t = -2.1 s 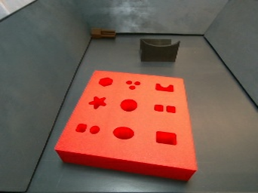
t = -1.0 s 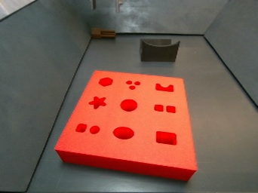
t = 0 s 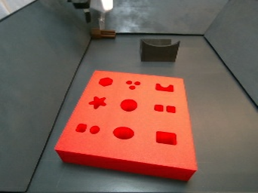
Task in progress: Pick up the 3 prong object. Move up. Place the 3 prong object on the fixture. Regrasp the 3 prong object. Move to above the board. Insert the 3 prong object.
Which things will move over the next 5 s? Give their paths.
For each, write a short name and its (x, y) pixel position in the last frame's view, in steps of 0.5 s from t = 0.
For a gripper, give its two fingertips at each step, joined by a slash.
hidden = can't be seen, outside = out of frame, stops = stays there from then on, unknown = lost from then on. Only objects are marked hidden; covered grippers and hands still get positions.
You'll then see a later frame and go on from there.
brown three-prong peg: (102, 33) (102, 33) (102, 33) (102, 33) (102, 33) (103, 34) (104, 34) (104, 35) (104, 33) (104, 27) (104, 18)
gripper: (102, 29)/(90, 23) (97, 36)/(90, 29) (96, 39)/(93, 30) (100, 38)/(101, 30) (99, 43)/(101, 34) (97, 44)/(97, 35) (96, 41)/(96, 37) (97, 40)/(97, 36) (97, 41)/(97, 37) (96, 33)/(96, 29) (96, 25)/(95, 22)

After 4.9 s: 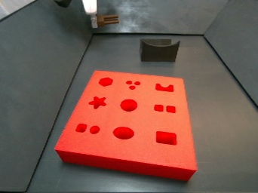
brown three-prong peg: (104, 21) (104, 9) hidden hidden (110, 2) (119, 6) (129, 7) (141, 4) (153, 3) (159, 12) (159, 29)
gripper: (96, 27)/(95, 23) (95, 16)/(95, 13) (93, 3)/(93, 1) outside (108, 7)/(102, 5) (121, 15)/(112, 13) (136, 14)/(124, 14) (150, 7)/(138, 8) (163, 5)/(151, 6) (170, 10)/(158, 10) (168, 32)/(156, 32)

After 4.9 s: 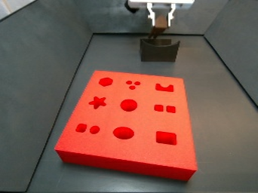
brown three-prong peg: (159, 27) (160, 36) (160, 42) stops
gripper: (168, 28)/(156, 28) (168, 38)/(157, 38) (173, 40)/(152, 39) (179, 25)/(153, 25) (183, 6)/(155, 5) (186, 1)/outside (185, 2)/outside (183, 2)/outside outside outside outside

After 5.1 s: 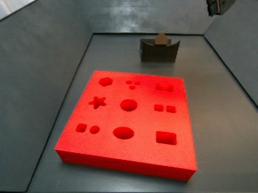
brown three-prong peg: (160, 42) (160, 42) (160, 42) hidden hidden hidden (160, 21) (161, 7) hidden hidden hidden
gripper: outside (177, 2)/(149, 0) (172, 22)/(147, 20) (170, 36)/(146, 36) (170, 43)/(147, 43) (164, 41)/(154, 41) (165, 27)/(154, 27) (167, 8)/(155, 7) outside outside outside

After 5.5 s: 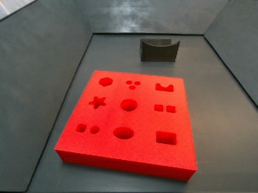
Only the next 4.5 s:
brown three-prong peg: hidden hidden hidden hidden (126, 4) (131, 27) (136, 45) (131, 55) (133, 62) (132, 65)
gripper: outside outside outside outside outside (143, 27)/(127, 22) (145, 48)/(134, 41) (140, 59)/(130, 51) (140, 66)/(131, 58) (138, 70)/(130, 62)

